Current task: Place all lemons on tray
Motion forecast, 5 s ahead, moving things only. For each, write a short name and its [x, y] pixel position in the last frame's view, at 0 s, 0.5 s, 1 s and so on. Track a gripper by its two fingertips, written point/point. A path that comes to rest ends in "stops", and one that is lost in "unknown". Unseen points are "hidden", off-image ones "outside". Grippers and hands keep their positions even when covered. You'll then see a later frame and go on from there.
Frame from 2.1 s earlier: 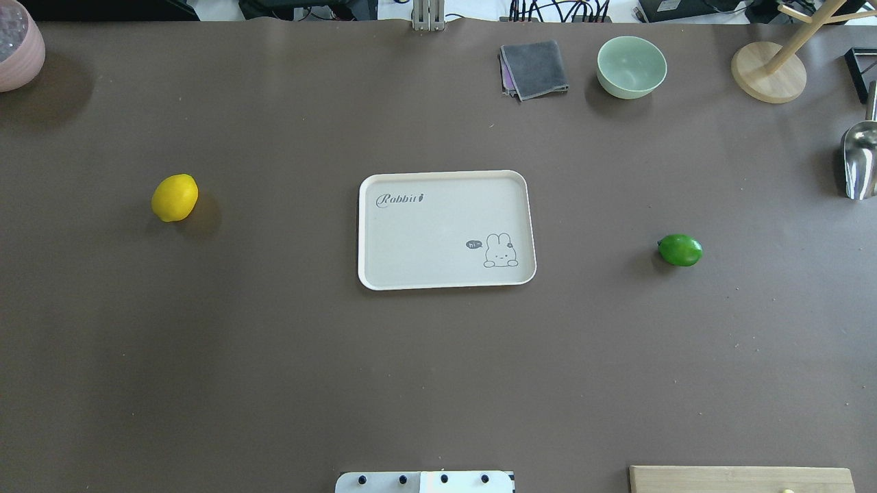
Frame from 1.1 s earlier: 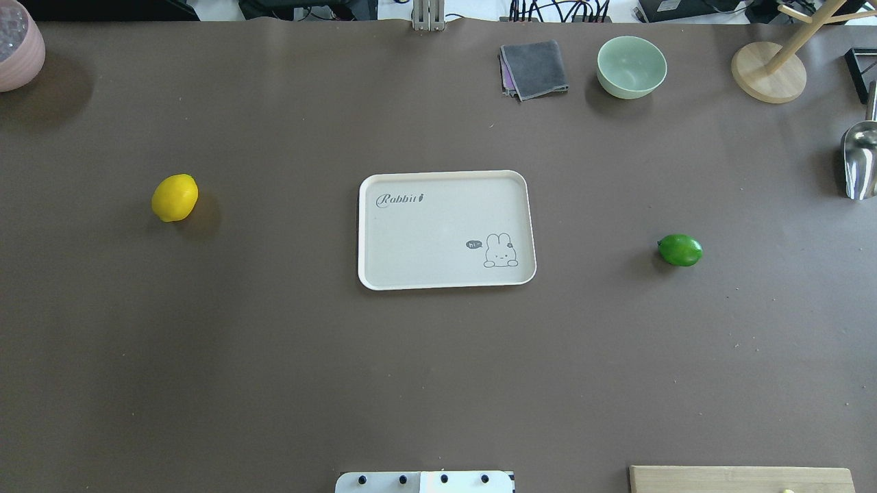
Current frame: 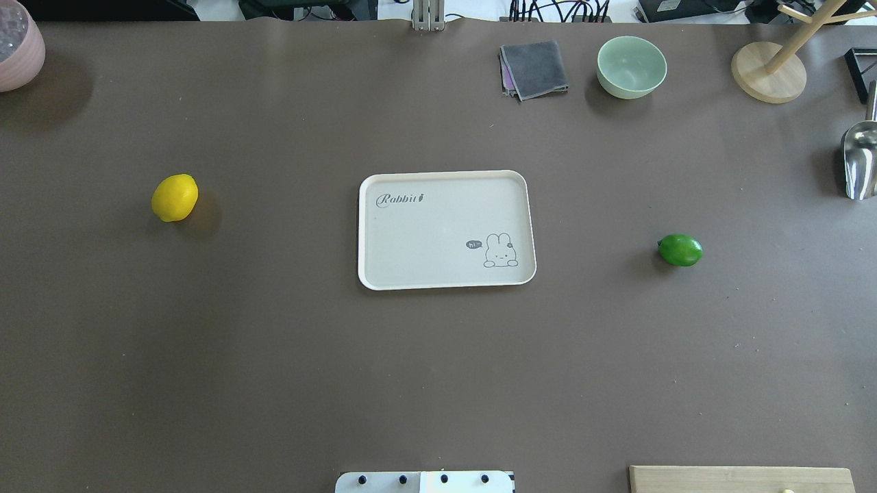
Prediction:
yellow lemon: [175, 197] [175, 197] [175, 197] [175, 197] [175, 197] [175, 197] [175, 197] [175, 197] [179, 195] [198, 187] [293, 188]
green lemon: [680, 249] [680, 249] [680, 249] [680, 249] [680, 249] [680, 249] [678, 244] [644, 221] [567, 206] [518, 216] [502, 218]
robot's left gripper: outside outside outside/[12, 170] [33, 159]/[70, 182] [69, 162]/[106, 181] [81, 168]/[118, 187] [108, 181]/[145, 199] [130, 176]/[168, 194] [148, 187]/[185, 204] [170, 190]/[198, 201] [281, 180]/[312, 184]
robot's right gripper: outside outside [787, 211]/[814, 183] [702, 230]/[726, 194] [682, 253]/[705, 218] [671, 259]/[691, 227] [669, 253]/[682, 233] [626, 210]/[641, 193] [550, 212]/[571, 198] [503, 219]/[526, 208] [484, 219]/[509, 209]

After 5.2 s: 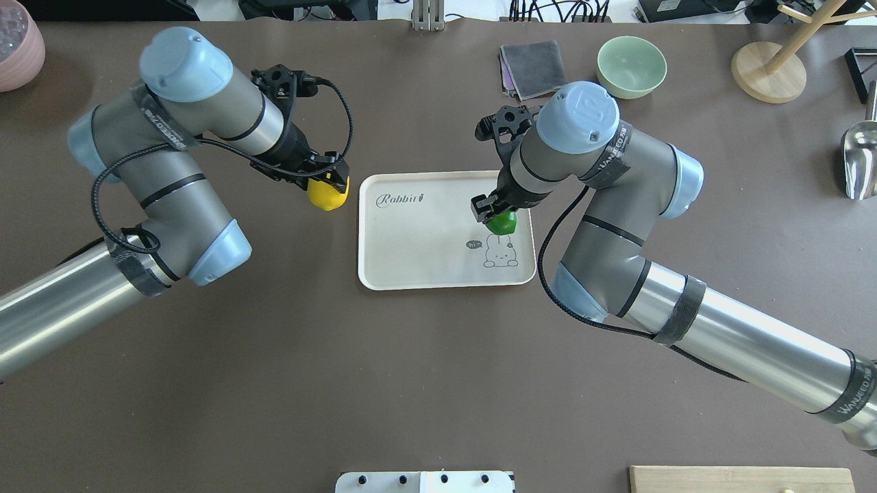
yellow lemon: [327, 189] [369, 207] [395, 216] [393, 212] [393, 211] [400, 214] stops
robot's left gripper: [313, 186]/[346, 189] [371, 201]/[405, 201] [363, 197]/[411, 199] [248, 158]/[297, 162] [47, 113]/[97, 129] outside outside outside outside outside outside
robot's right gripper: [483, 217]/[509, 208] [491, 203]/[537, 191] [588, 176]/[635, 171] [710, 164]/[760, 167] [851, 173]/outside outside outside outside outside outside outside

